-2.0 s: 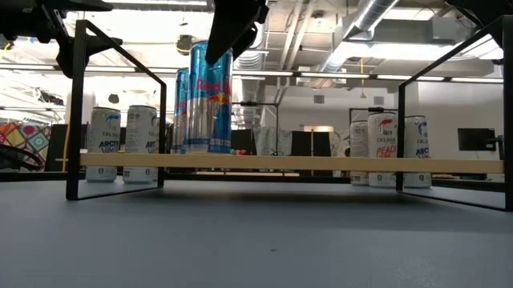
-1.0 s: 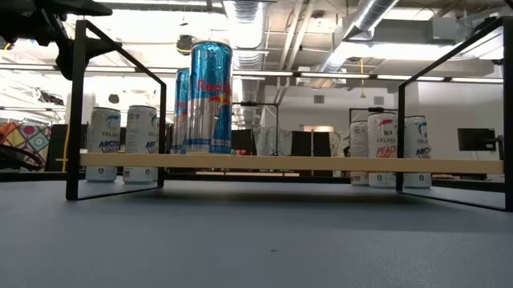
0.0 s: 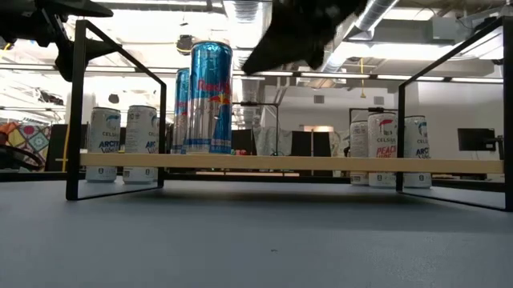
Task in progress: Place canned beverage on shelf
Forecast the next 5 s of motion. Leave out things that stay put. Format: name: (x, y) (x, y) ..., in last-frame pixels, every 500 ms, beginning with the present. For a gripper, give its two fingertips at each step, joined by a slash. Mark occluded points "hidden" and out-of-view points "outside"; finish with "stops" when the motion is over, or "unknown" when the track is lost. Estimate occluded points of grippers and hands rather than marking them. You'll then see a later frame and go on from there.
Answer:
blue and silver Red Bull can: (209, 98) (209, 98) (196, 99) (187, 101) stops
robot's left gripper: (124, 46)/(116, 16) (123, 48)/(116, 19) (124, 50)/(117, 22) (124, 50)/(117, 22) (124, 51)/(119, 23) (124, 51)/(119, 23) (123, 41)/(113, 10) (134, 15)/outside outside (193, 11)/(193, 11) (196, 46)/(196, 46)
robot's right gripper: (244, 73)/(244, 73) (234, 106)/(234, 106) (214, 103)/(214, 103) (205, 93)/(205, 93) (196, 76)/(196, 76) (191, 66)/(191, 66) (186, 56)/(186, 56) (197, 18)/(197, 18) outside outside outside

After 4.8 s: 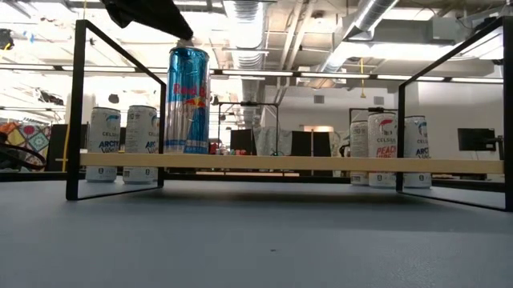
robot's left gripper: (197, 41)/(197, 41) (189, 56)/(189, 56) (186, 57)/(186, 57) (170, 41)/(170, 41) (166, 39)/(166, 39) (166, 39)/(166, 39) (164, 45)/(164, 45) (165, 45)/(165, 45) (169, 55)/(169, 55) stops
robot's right gripper: outside outside (262, 13)/(262, 13) (226, 69)/(226, 69) (213, 69)/(213, 69) (207, 71)/(207, 71) (204, 73)/(204, 73) (200, 70)/(200, 70) (206, 74)/(206, 74) (213, 83)/(213, 83) (215, 90)/(215, 90)

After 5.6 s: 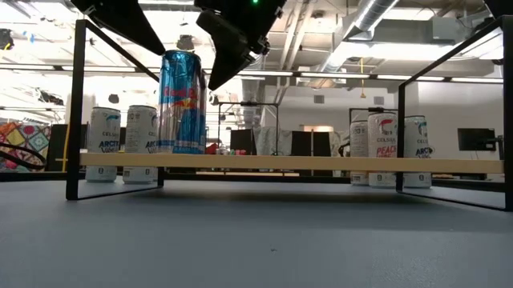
robot's left gripper: (169, 56)/(169, 56) (125, 4)/(124, 4) outside outside outside outside outside outside outside outside outside
robot's right gripper: (212, 90)/(212, 90) (246, 33)/(246, 33) outside outside/(317, 6) (319, 2)/(316, 10) (318, 1)/(316, 10) (318, 0)/(315, 9) outside/(314, 8) outside/(314, 7) outside/(314, 7) outside/(310, 5)

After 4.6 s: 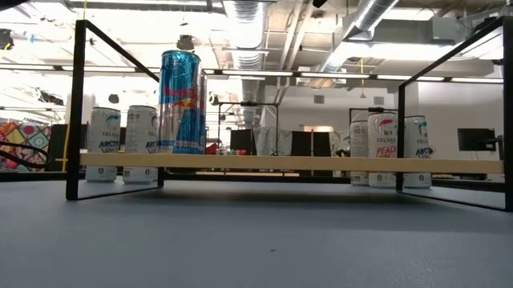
blue and silver Red Bull can: hidden hidden hidden hidden (106, 13) (132, 12) (145, 11) (152, 12) (156, 12) (159, 12) (162, 11)
robot's right gripper: outside/(314, 7) outside/(305, 0) outside outside outside outside outside outside outside outside outside

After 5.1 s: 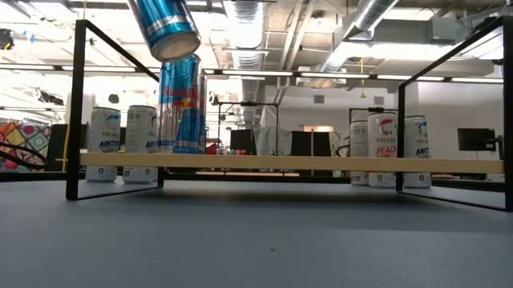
blue and silver Red Bull can: (162, 10) (158, 6) (139, 5) (139, 17) (156, 33) (160, 43) (170, 52) (159, 63) (159, 71) (159, 80) (160, 87)
robot's right gripper: outside outside outside outside outside/(167, 15) outside/(172, 21) (173, 13)/(180, 35) (160, 26)/(168, 48) (158, 51)/(167, 68) (155, 53)/(168, 73) (154, 57)/(171, 80)

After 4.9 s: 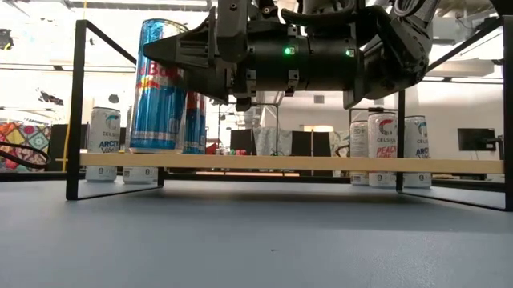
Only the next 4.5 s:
robot's left gripper: outside outside outside outside outside outside outside (113, 34)/(128, 31) (105, 74)/(122, 76) (105, 95)/(122, 93)
robot's right gripper: (155, 57)/(171, 80) (154, 74)/(171, 94) (158, 102)/(177, 117) (173, 119)/(192, 129) (210, 105)/(223, 116) (239, 88)/(251, 96) (260, 35)/(267, 44) (278, 28)/(283, 38) (278, 30)/(283, 39) (283, 35)/(287, 44)

